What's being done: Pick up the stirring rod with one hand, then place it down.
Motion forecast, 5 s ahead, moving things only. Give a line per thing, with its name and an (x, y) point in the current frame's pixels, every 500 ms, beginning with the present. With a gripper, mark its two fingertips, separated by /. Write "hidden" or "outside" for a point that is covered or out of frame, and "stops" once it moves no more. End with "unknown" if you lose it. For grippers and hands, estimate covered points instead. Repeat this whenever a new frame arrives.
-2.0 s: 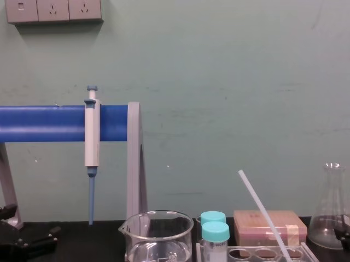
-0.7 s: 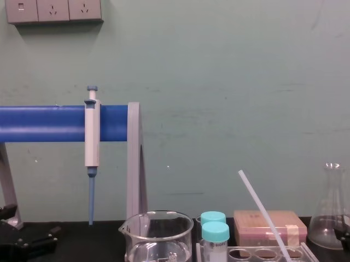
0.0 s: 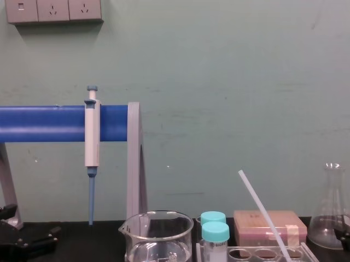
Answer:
right black gripper: (336, 233)/(349, 218) (335, 218)/(349, 199) (308, 197)/(346, 168) (262, 189)/(294, 160) (250, 194)/(279, 171) (244, 198)/(270, 181) (236, 205)/(261, 189) (235, 207)/(260, 191) (238, 204)/(256, 193) (245, 201)/(252, 196) (248, 200)/(251, 197)

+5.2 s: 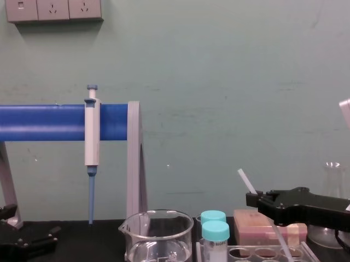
white stirring rod: (272, 228) (271, 198) (283, 174) (291, 172) (295, 182) stops
right black gripper: (248, 199)/(252, 197) (248, 166)/(252, 164) (263, 141)/(268, 138) (272, 138)/(278, 135) (277, 147)/(283, 143) stops

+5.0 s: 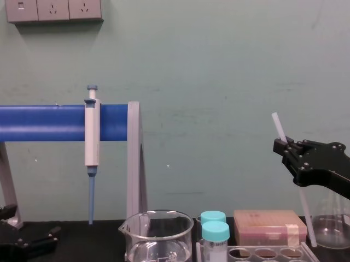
white stirring rod: (295, 180) (295, 180) (289, 178) (278, 180) (272, 191) (268, 202) (269, 215) (271, 223) (271, 225) (271, 227) (270, 229)
right black gripper: (276, 145)/(282, 142) (276, 145)/(282, 142) (269, 144)/(275, 140) (257, 147)/(263, 142) (252, 158)/(258, 154) (248, 170)/(253, 166) (248, 183)/(253, 180) (249, 193)/(254, 190) (249, 196)/(254, 193) (244, 198)/(256, 189) (237, 200)/(260, 184)

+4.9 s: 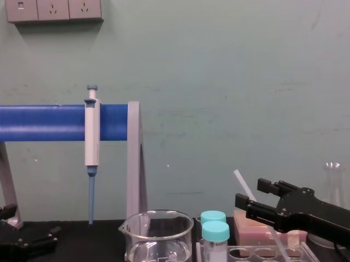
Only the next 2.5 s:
right black gripper: (237, 200)/(260, 185) (235, 201)/(263, 181) (264, 164)/(299, 147) (294, 198)/(331, 188) (302, 219)/(340, 211) (302, 219)/(340, 211)

